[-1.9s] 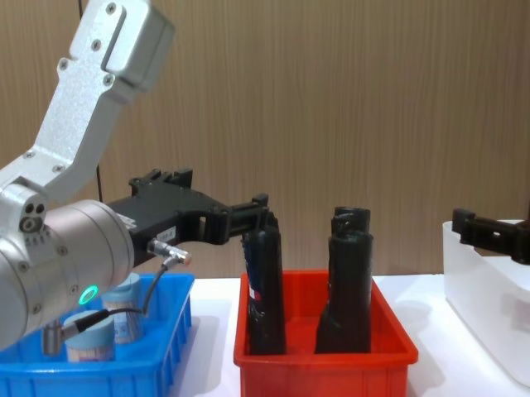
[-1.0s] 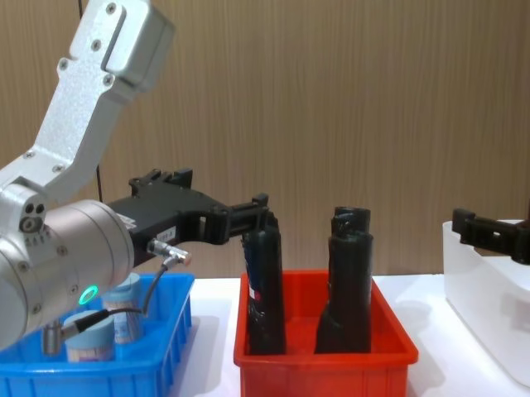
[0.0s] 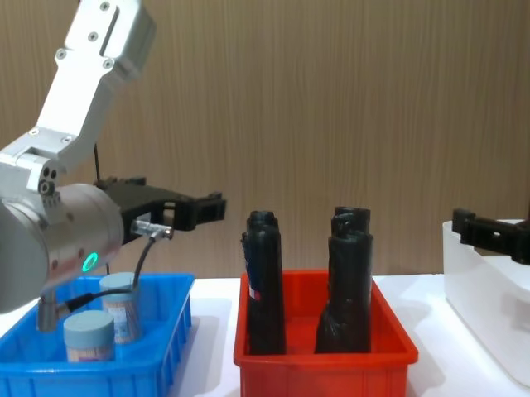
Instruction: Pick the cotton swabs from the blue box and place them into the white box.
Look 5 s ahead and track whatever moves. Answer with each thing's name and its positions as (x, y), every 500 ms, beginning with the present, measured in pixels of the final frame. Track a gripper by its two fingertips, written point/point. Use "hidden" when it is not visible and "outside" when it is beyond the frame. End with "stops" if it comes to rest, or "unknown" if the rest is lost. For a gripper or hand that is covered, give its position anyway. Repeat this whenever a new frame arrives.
cotton swab jar with blue lid: (90, 347) (90, 347) (90, 347) (90, 347) (90, 347) (90, 347) (90, 347) (96, 338) (105, 315) (136, 246) (186, 193)
left gripper: (139, 187)/(219, 206) (96, 219)/(179, 229) (66, 260)/(150, 264) (55, 288)/(132, 291) (45, 309)/(119, 312) (46, 315)/(118, 319) (63, 320)/(118, 324) (74, 313)/(120, 315) (87, 290)/(125, 293) (119, 219)/(158, 223) (172, 163)/(207, 169)

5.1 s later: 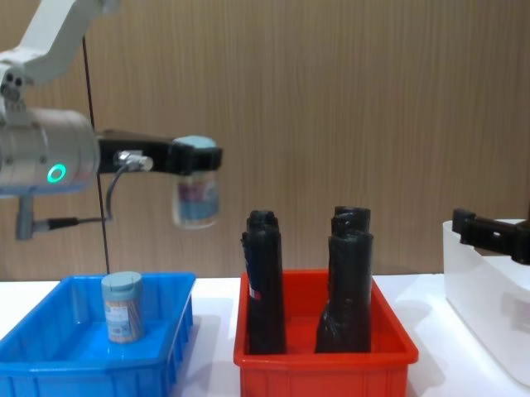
cotton swab jar with blue lid: (195, 182) (247, 164) (294, 154) (334, 149) (351, 146) (355, 145) stops
left gripper: (182, 152)/(217, 158) (237, 130)/(268, 136) (287, 116)/(315, 121) (331, 109)/(355, 112) (349, 106)/(373, 109) (355, 104)/(378, 108) stops
right gripper: (459, 221)/(528, 207) (459, 221)/(528, 207) (459, 221)/(528, 207) (459, 221)/(528, 207) (457, 221)/(528, 207) (441, 223)/(513, 205) (416, 215)/(485, 195) (391, 199)/(456, 181) (367, 185)/(430, 170) (350, 179)/(410, 165) (339, 176)/(395, 162)

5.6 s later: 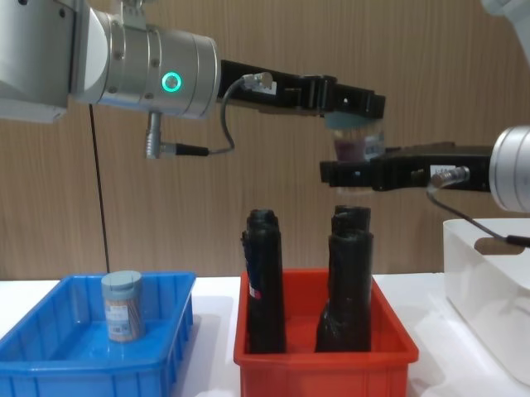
cotton swab jar with blue lid: (355, 145) (356, 143) (356, 141) (357, 138) (361, 138) (379, 163) (430, 190) (490, 196) (528, 197) hidden hidden
left gripper: (357, 104)/(380, 108) (351, 105)/(382, 107) (344, 106)/(384, 106) (337, 107)/(386, 106) (325, 109)/(388, 105) stops
right gripper: (326, 172)/(378, 158) (327, 172)/(373, 159) (327, 172)/(368, 160) (327, 171)/(365, 160) (331, 172)/(369, 161) (353, 195)/(390, 183) (406, 221)/(442, 208) (468, 224)/(497, 212) (506, 223)/(528, 212) outside outside

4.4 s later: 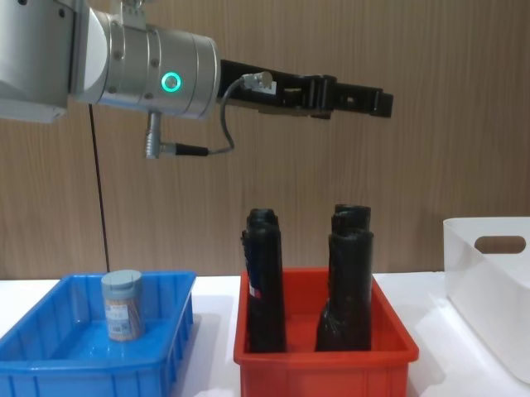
left gripper: (325, 109)/(388, 105) (325, 109)/(388, 105) (325, 109)/(388, 105) (325, 109)/(388, 105) (325, 109)/(388, 105) (325, 109)/(388, 105) (312, 119)/(376, 119) (286, 140)/(350, 150) (250, 161)/(316, 181) (214, 174)/(285, 201) (201, 176)/(274, 203)
right gripper: outside outside outside outside outside outside outside outside (509, 256)/(528, 242) (484, 246)/(528, 232) (472, 234)/(528, 220)

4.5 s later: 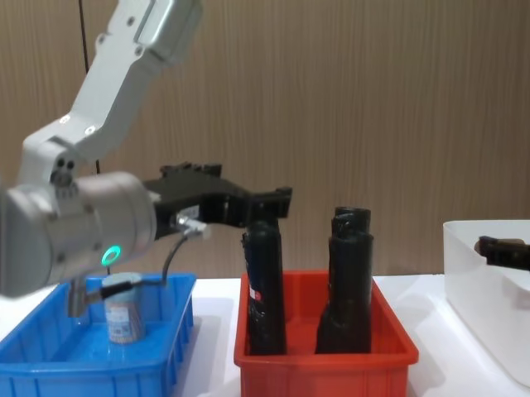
left gripper: (215, 174)/(286, 201) (202, 176)/(275, 203) (188, 178)/(264, 206) stops
right gripper: (484, 246)/(528, 232) (473, 235)/(528, 221) (461, 223)/(528, 209) (450, 234)/(518, 220) (438, 251)/(503, 237) (415, 267)/(471, 254) (394, 274)/(441, 263) (377, 270)/(422, 261) (359, 267)/(403, 258) (345, 265)/(389, 255) (337, 263)/(380, 253)

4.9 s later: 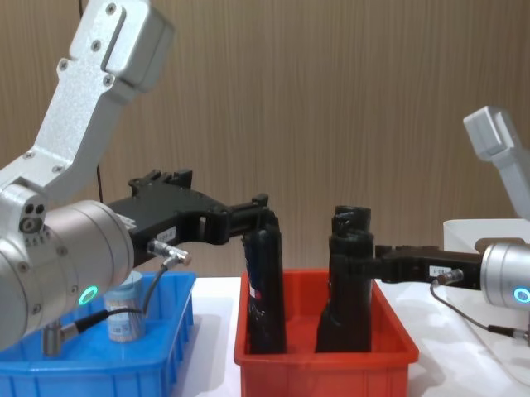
black garbage bag roll: (346, 303) (345, 301) (345, 299) (349, 274) (373, 220) (429, 171) (506, 151) hidden hidden hidden (525, 294)
right gripper: (338, 264)/(381, 254) (336, 260)/(375, 251) (334, 256)/(369, 248) (336, 233)/(370, 225) (359, 181)/(395, 174) (416, 132)/(452, 127) (492, 112)/(518, 107) outside outside outside outside

